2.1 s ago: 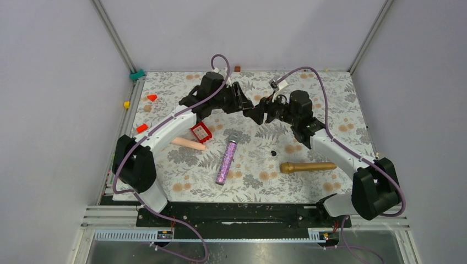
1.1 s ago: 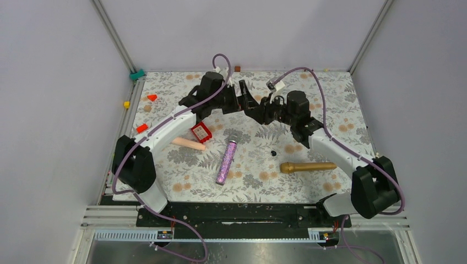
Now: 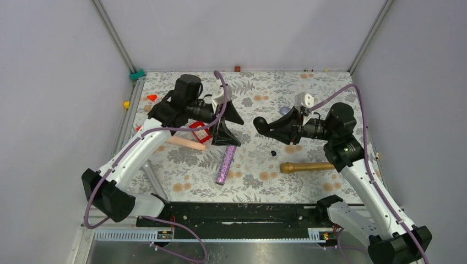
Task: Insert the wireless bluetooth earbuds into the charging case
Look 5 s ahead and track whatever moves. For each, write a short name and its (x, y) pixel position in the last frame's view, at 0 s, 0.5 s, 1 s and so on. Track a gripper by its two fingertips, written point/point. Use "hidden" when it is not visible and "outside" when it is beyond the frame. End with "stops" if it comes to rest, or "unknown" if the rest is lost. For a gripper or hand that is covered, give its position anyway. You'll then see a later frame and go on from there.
black charging case: (260, 125) (257, 130) (254, 133) (253, 134) (254, 135) (254, 136) (254, 137) (256, 138) (257, 138) (255, 138) (229, 110)
robot's left gripper: (245, 124)/(242, 144) (254, 139)/(248, 157) (255, 137)/(252, 152) (256, 136)/(254, 147) (256, 135)/(255, 145) (256, 135)/(255, 146) (256, 137)/(256, 142) (256, 138)/(256, 143) (256, 138)/(256, 143) (255, 140)/(254, 145) (234, 114)/(234, 119)
robot's right gripper: (264, 132)/(265, 127) (261, 137)/(261, 133) (258, 140)/(258, 135) (257, 141)/(257, 137) (256, 142)/(256, 138) (257, 141)/(257, 136) (257, 142)/(257, 138) (257, 145)/(259, 129) (260, 136)/(265, 119) (268, 124)/(278, 108) (273, 114)/(288, 98)

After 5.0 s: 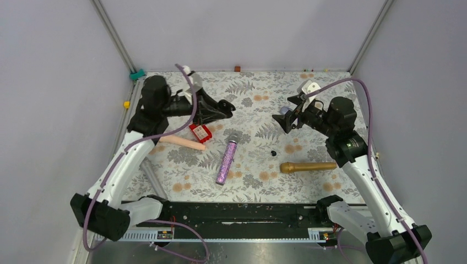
black charging case: (227, 108) (212, 112) (213, 114) (218, 118) (221, 121) stops
robot's left gripper: (227, 110)/(228, 115) (213, 113)/(214, 118) (214, 114)/(215, 118) (222, 120)/(222, 125) (223, 122)/(224, 127) stops
robot's right gripper: (273, 115)/(288, 98) (279, 123)/(292, 111) (294, 120)/(305, 119) (297, 125)/(300, 125) (296, 123)/(301, 123) (287, 123)/(295, 121) (289, 126)/(301, 121) (294, 134)/(300, 123) (296, 134)/(300, 123) (297, 132)/(298, 124) (297, 130)/(297, 125)

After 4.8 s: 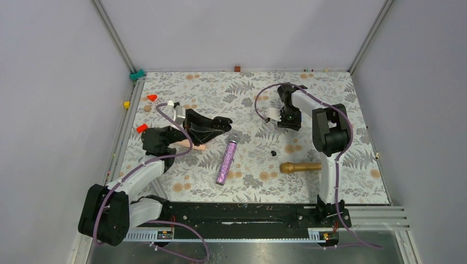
robot's right gripper: (297, 130)/(297, 125) (297, 129)/(296, 124) (298, 127)/(296, 123) (281, 127)/(280, 125) (275, 120)/(275, 111) (275, 140)/(279, 132) (271, 136)/(277, 129) (273, 136)/(278, 128) (275, 133)/(280, 125) (276, 134)/(282, 125) (279, 132)/(284, 124)

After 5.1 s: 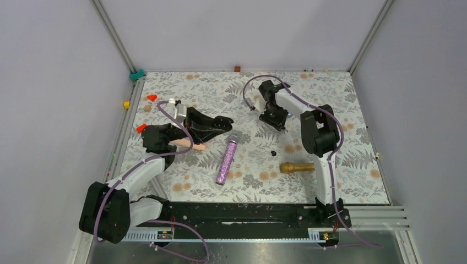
black earbud: (283, 128) (283, 128) (282, 130) (276, 135) (249, 146) (250, 151) stops
robot's right gripper: (280, 131)/(283, 124) (279, 129)/(282, 123) (280, 132)/(283, 127) (275, 135)/(277, 133) (247, 147)/(248, 144) (248, 155)/(251, 151) (251, 153)/(255, 147) (247, 152)/(252, 146) (242, 159)/(247, 153) stops

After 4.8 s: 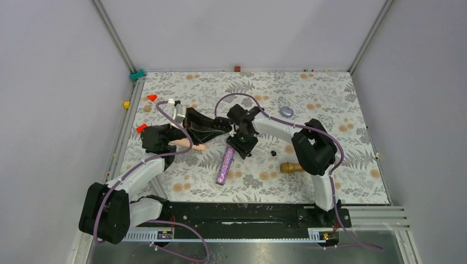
robot's right gripper: (244, 158)/(249, 152) (245, 157)/(250, 151) (245, 158)/(250, 152) (247, 157)/(251, 152) (249, 157)/(253, 150) (243, 158)/(247, 150) (245, 161)/(249, 153) (246, 159)/(249, 152) (249, 154)/(250, 152) (249, 152)/(249, 152) (247, 146)/(247, 146)

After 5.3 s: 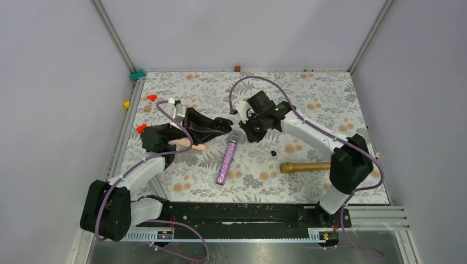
black charging case: (223, 125) (230, 131) (235, 138) (241, 143) (244, 147) (243, 148) (242, 150) stops
robot's left gripper: (224, 125)/(225, 130) (231, 133)/(230, 138) (237, 140)/(235, 145) (242, 145)/(240, 150) (244, 148)/(242, 153) (244, 150)/(242, 155) (244, 152)/(242, 157) stops
robot's right gripper: (249, 140)/(249, 140) (252, 138)/(252, 138) (259, 137)/(259, 137) (256, 144)/(256, 144) (250, 153)/(250, 153) (248, 155)/(248, 155) (247, 156)/(247, 156) (246, 158)/(246, 158) (245, 160)/(245, 159) stops

